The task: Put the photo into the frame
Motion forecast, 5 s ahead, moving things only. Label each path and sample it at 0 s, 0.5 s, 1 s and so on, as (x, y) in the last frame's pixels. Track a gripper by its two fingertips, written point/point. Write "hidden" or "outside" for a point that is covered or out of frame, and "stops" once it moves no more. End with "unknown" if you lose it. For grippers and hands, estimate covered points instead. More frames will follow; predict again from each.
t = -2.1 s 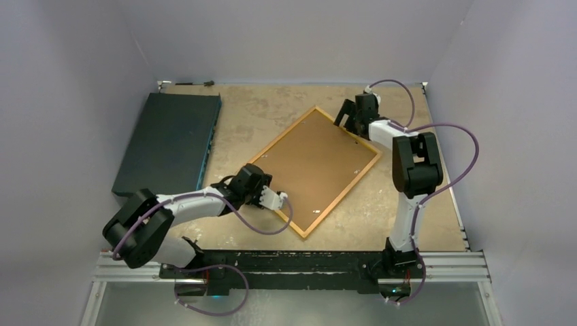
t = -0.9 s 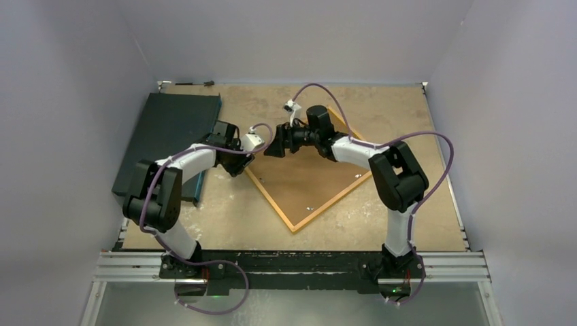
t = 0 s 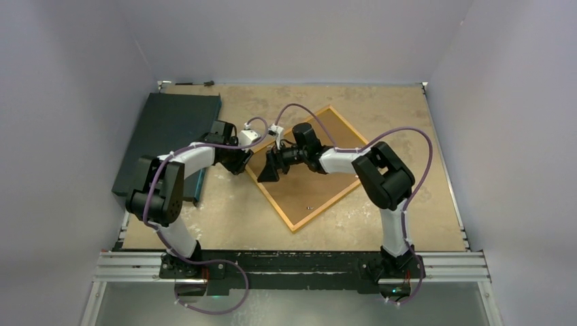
robot's right gripper: (258, 180)/(264, 170) (256, 184)/(263, 173) (254, 187)/(261, 176) (253, 188)/(260, 177) (254, 188)/(259, 179) (255, 191)/(259, 181) (255, 192)/(258, 182) (255, 192)/(258, 182) (253, 192)/(257, 181) (288, 137)/(303, 131) (353, 125)/(371, 136)

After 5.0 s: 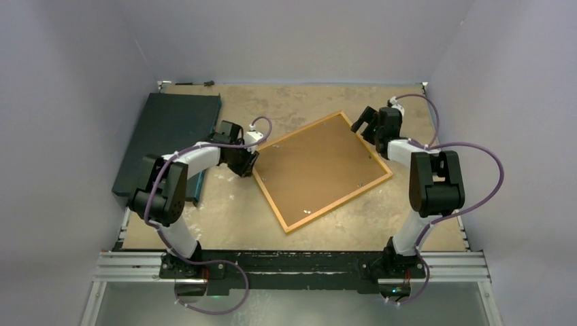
robot's left gripper: (247, 171)/(252, 175) (250, 156)/(255, 159) (250, 140)/(255, 142) (249, 146)/(254, 148) (246, 161)/(252, 165) (246, 170)/(251, 172) stops
robot's right gripper: (354, 126)/(372, 138) (360, 138)/(378, 151) (352, 163)/(371, 176) (310, 146)/(327, 148) (267, 181)/(276, 173) (265, 198)/(272, 189) (264, 202)/(270, 193) (263, 201)/(269, 193) (263, 194)/(271, 184) (263, 195)/(271, 186) (262, 199)/(269, 190)

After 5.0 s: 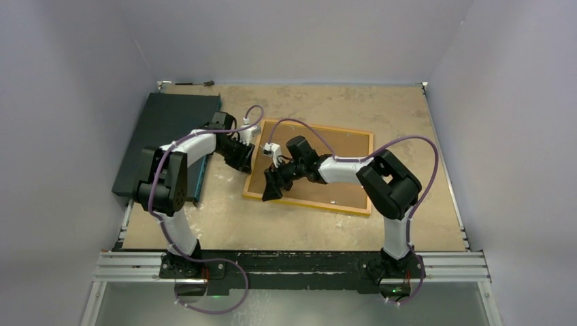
robot's left gripper: (247, 170)/(251, 172) (247, 170)/(251, 172) (241, 156)/(247, 161) (252, 194)/(255, 204) (245, 191)/(246, 202) (238, 172)/(240, 181) (246, 138)/(251, 145) (235, 129)/(242, 133) (253, 135)/(259, 135) (256, 135)/(260, 135) (258, 131)/(263, 131)
robot's right gripper: (262, 199)/(269, 190) (264, 204)/(268, 195) (286, 149)/(296, 145) (299, 101)/(316, 100) (311, 115)/(328, 116) (329, 135)/(347, 139) (338, 159)/(357, 166) (335, 136)/(355, 144) (277, 133)/(291, 128) (269, 136)/(281, 128) (267, 139)/(278, 132)

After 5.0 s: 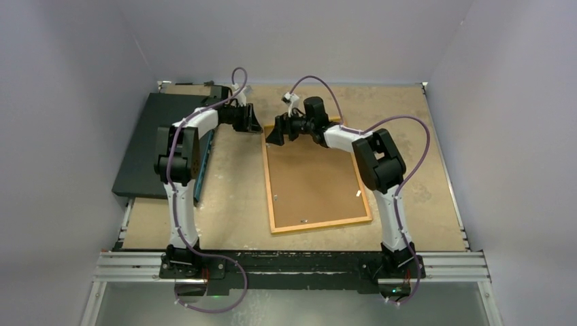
robot's right gripper: (267, 140)/(278, 132) (264, 142)/(274, 133) (261, 149)/(270, 139) (259, 152)/(267, 142) (259, 152)/(267, 142) (261, 151)/(269, 142) (263, 154)/(270, 145) (262, 154)/(269, 145) (262, 156)/(267, 148) (263, 143)/(273, 134) (269, 150)/(281, 145)

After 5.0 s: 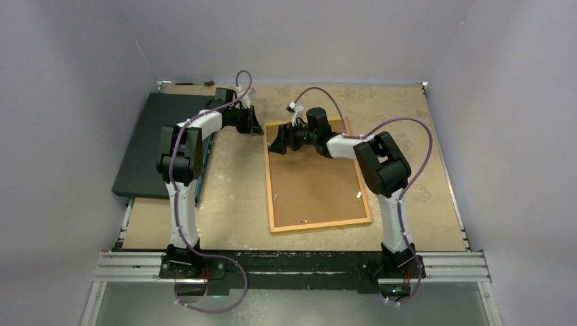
robot's left gripper: (263, 133)/(264, 133) (263, 133)/(264, 133) (263, 133)/(264, 133) (263, 133)/(264, 133) (263, 133)/(264, 133) (257, 147)/(262, 147) (268, 177)/(270, 177) stops
robot's right gripper: (269, 149)/(280, 144) (262, 146)/(271, 140) (259, 150)/(267, 143) (260, 151)/(267, 144) (263, 150)/(275, 143) (275, 178)/(289, 170) (273, 206)/(282, 197) (272, 210)/(281, 201) (268, 208)/(277, 199) (265, 207)/(274, 198) (263, 207)/(272, 198)

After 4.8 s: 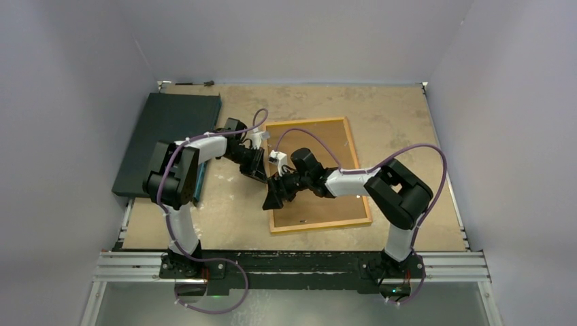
robot's left gripper: (267, 181)/(268, 181) (267, 181)/(268, 181) (267, 181)/(268, 181) (267, 181)/(268, 181) (267, 180)/(268, 180) (267, 180)/(268, 180) (267, 180)/(268, 180) (267, 180)/(268, 180) (267, 178)/(268, 178) (262, 159)/(265, 160) (267, 180)/(270, 180)
robot's right gripper: (263, 207)/(272, 198) (267, 207)/(276, 197) (266, 206)/(276, 196) (265, 205)/(274, 196) (265, 206)/(275, 197) (266, 207)/(276, 198) (264, 208)/(273, 198) (262, 208)/(271, 198) (260, 206)/(269, 196) (268, 188)/(279, 177) (330, 159)/(353, 163)

